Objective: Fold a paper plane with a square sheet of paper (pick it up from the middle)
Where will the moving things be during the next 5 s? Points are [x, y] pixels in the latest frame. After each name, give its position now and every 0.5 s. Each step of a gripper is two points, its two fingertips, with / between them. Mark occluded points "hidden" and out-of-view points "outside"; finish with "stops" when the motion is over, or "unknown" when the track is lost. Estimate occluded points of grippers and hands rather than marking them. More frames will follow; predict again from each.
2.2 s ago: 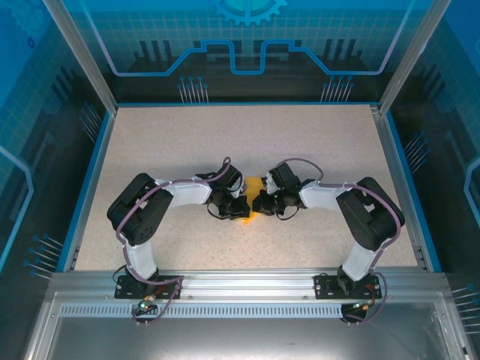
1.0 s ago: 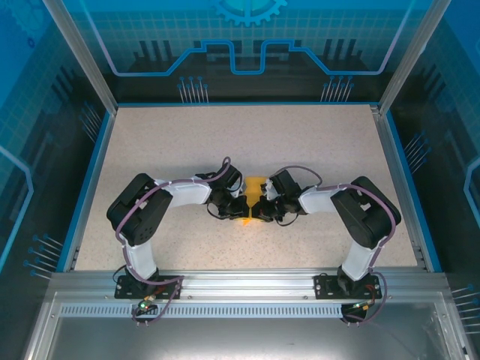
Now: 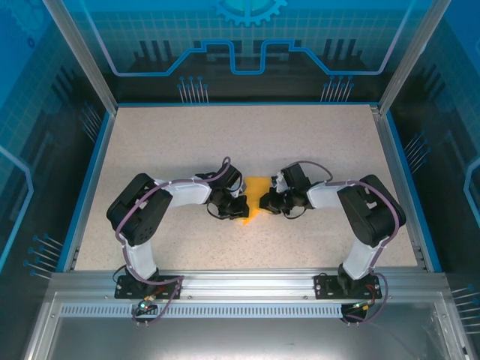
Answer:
robot's left gripper: [245, 218]/[246, 217] [245, 218]/[246, 217] [245, 218]/[246, 217] [245, 217]/[246, 217] [249, 204]/[251, 204] [247, 205]/[249, 205] [245, 207]/[246, 207] [245, 207]/[246, 207] [243, 204]/[249, 203] [246, 213]/[255, 215] [243, 215]/[254, 219]
robot's right gripper: [259, 207]/[260, 208] [261, 205]/[262, 206] [266, 200]/[267, 201] [273, 194]/[276, 196] [267, 197]/[272, 200] [261, 201]/[268, 205] [262, 201]/[270, 206] [258, 200]/[265, 204] [257, 201]/[259, 202] stops

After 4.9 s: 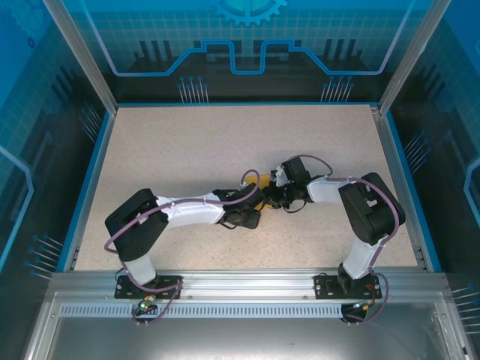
robot's left gripper: [243, 216]/[254, 220] [246, 213]/[255, 216] [244, 214]/[251, 216] [246, 214]/[248, 215] [244, 213]/[245, 213] [243, 214]/[243, 214] [243, 213]/[243, 213] [241, 213]/[244, 213] [240, 214]/[242, 214] stops
robot's right gripper: [257, 201]/[259, 202] [257, 200]/[259, 201] [256, 200]/[259, 201] [257, 200]/[259, 202] [262, 194]/[267, 198] [266, 192]/[271, 195] [250, 198]/[253, 199] [248, 197]/[251, 198] [247, 197]/[250, 198] [246, 195]/[250, 197] [245, 193]/[248, 195]

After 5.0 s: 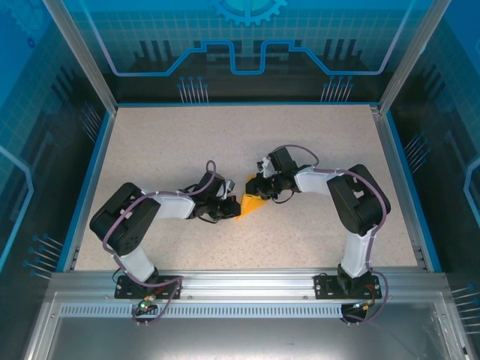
robot's left gripper: [240, 213]/[240, 213] [240, 212]/[240, 212] [241, 212]/[241, 212] [240, 212]/[245, 211] [241, 206]/[250, 206] [245, 207]/[251, 208] [247, 208]/[247, 208] [246, 207]/[246, 207] [246, 206]/[248, 206] [244, 210]/[245, 210] [243, 210]/[243, 210]

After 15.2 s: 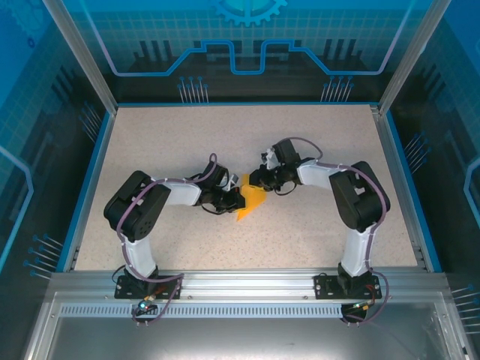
robot's right gripper: [248, 184]/[251, 186] [244, 195]/[246, 196] [246, 194]/[247, 194] [249, 187]/[251, 188] [252, 180]/[254, 182] [258, 173]/[260, 175] [262, 169]/[265, 171] [263, 177]/[266, 179] [245, 189]/[249, 190] [240, 190]/[244, 190] [241, 186]/[245, 188]

